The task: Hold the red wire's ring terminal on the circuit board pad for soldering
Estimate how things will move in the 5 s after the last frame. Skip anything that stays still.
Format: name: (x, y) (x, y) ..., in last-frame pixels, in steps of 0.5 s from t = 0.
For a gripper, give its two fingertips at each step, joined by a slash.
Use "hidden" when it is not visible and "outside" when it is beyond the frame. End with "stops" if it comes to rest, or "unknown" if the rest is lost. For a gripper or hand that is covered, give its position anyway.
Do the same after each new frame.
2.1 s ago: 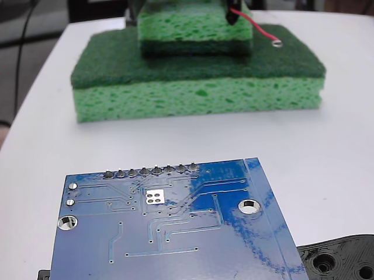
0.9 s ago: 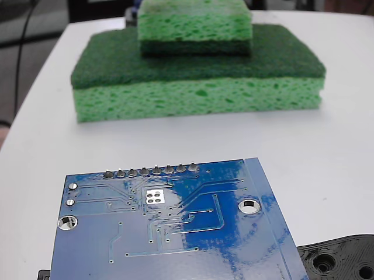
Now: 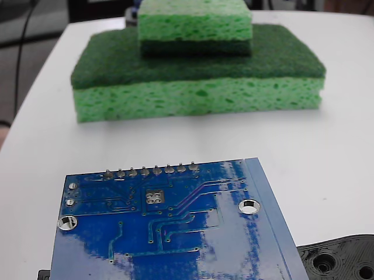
red wire with ring terminal: hidden (168, 26) (117, 69) (134, 91) (151, 113) (164, 133) (157, 142) (152, 145) (157, 145) (157, 149) (157, 149)
metal soldering iron: hidden hidden hidden hidden hidden hidden hidden hidden hidden (254, 130) (259, 157)
black robot gripper: outside (14, 27)/(142, 24) (0, 57)/(96, 51) (12, 68)/(112, 69) (25, 79)/(128, 86) (36, 90)/(141, 103) (38, 96)/(138, 112) (35, 95)/(134, 115) (37, 94)/(137, 115) (39, 97)/(138, 119) (39, 98)/(138, 120)

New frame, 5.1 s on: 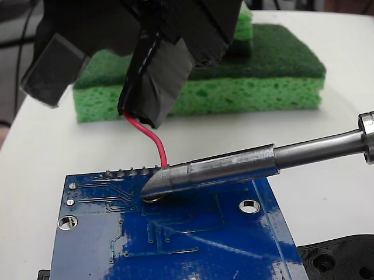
red wire with ring terminal: (157, 149) (157, 149) (157, 149) (157, 148) (157, 146) hidden hidden hidden (269, 2) (266, 9) (262, 19)
black robot gripper: (39, 98)/(138, 120) (39, 98)/(138, 120) (39, 98)/(138, 120) (38, 97)/(138, 119) (37, 95)/(137, 117) outside outside outside (138, 4)/(238, 2) (137, 11)/(236, 8) (135, 20)/(234, 17)

